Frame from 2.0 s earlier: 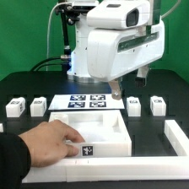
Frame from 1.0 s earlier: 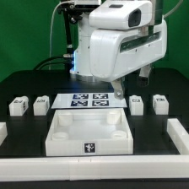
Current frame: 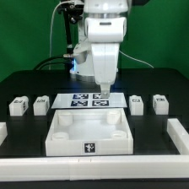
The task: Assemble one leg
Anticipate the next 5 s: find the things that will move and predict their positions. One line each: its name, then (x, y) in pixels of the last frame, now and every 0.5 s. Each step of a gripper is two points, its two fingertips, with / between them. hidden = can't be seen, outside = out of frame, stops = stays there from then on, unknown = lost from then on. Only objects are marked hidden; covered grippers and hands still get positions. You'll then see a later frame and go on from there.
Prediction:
white square tabletop: (89, 132) (89, 132) (89, 133) (88, 134) (88, 134) (111, 136) (138, 141) stops
gripper: (105, 97)/(103, 86) (92, 117)/(92, 105) (90, 123)/(90, 112) (90, 118)/(90, 117) (90, 118)/(90, 117) (110, 121)/(109, 119) (131, 126)/(131, 125) (131, 126)/(130, 125) (131, 132)/(128, 120) (131, 133)/(128, 120) (135, 114)/(137, 103)

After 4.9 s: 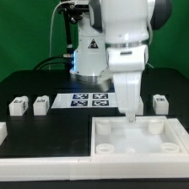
white table leg with tags: (161, 105) (161, 105) (161, 105) (161, 105) (161, 105) (161, 105) (161, 105) (161, 104) (162, 104) (163, 102) (161, 89)
gripper: (132, 122)/(132, 110) (152, 100)/(166, 92) (150, 100)/(173, 93) (154, 100)/(181, 95) (153, 97)/(180, 94) (154, 101)/(180, 97) (153, 103)/(178, 100) (152, 104)/(176, 101) (159, 103)/(169, 102) (159, 103)/(169, 102) (156, 87)/(167, 85)

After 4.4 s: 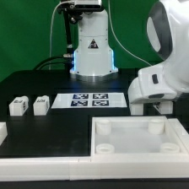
white table leg with tags: (163, 104) (162, 92) (161, 79) (157, 68) (141, 59) (138, 78) (165, 105) (174, 116) (174, 120) (173, 126) (174, 129)
gripper: (159, 103)/(169, 102) (156, 90)/(168, 88) (153, 65)/(166, 63) (152, 63)/(165, 61) (132, 48)/(149, 48) (126, 67)/(142, 67) (156, 100)/(172, 98) (163, 106)/(179, 104) (164, 113)/(179, 110) (162, 119)/(178, 116) (163, 122)/(178, 119)

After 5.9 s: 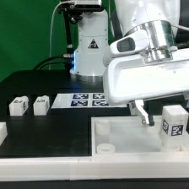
white table leg with tags: (174, 129) (174, 129) (174, 129) (174, 129) (174, 129) (174, 129) (170, 129) (170, 128) (171, 128) stops
gripper: (153, 125)/(187, 119) (153, 112)/(187, 105) (164, 106)/outside (161, 120)/outside (156, 123)/outside (163, 121)/(178, 115) (162, 119)/(180, 118) (168, 117)/(182, 120) (175, 117)/(184, 122) (165, 114)/outside (158, 119)/outside

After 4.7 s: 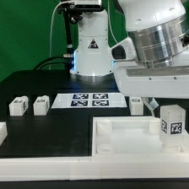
white table leg with tags: (172, 128) (172, 128) (171, 129) (170, 129) (171, 129) (172, 129) (174, 129) (176, 130) (172, 129) stops
gripper: (162, 117)/outside (157, 123)/outside (161, 124)/(187, 118) (164, 122)/(181, 123) (168, 121)/(177, 126) (162, 118)/outside (157, 123)/outside (166, 125)/outside (164, 123)/(182, 123) (170, 123)/(181, 127) (172, 121)/(183, 128)

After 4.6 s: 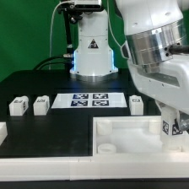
gripper: (173, 121)/(182, 127) (168, 120)/(186, 129) (157, 121)/outside (154, 128)/outside (164, 125)/(182, 125) (171, 124)/(180, 129) (172, 121)/(183, 131) (164, 119)/outside (156, 125)/outside (165, 123)/(184, 123) (173, 120)/(183, 126)

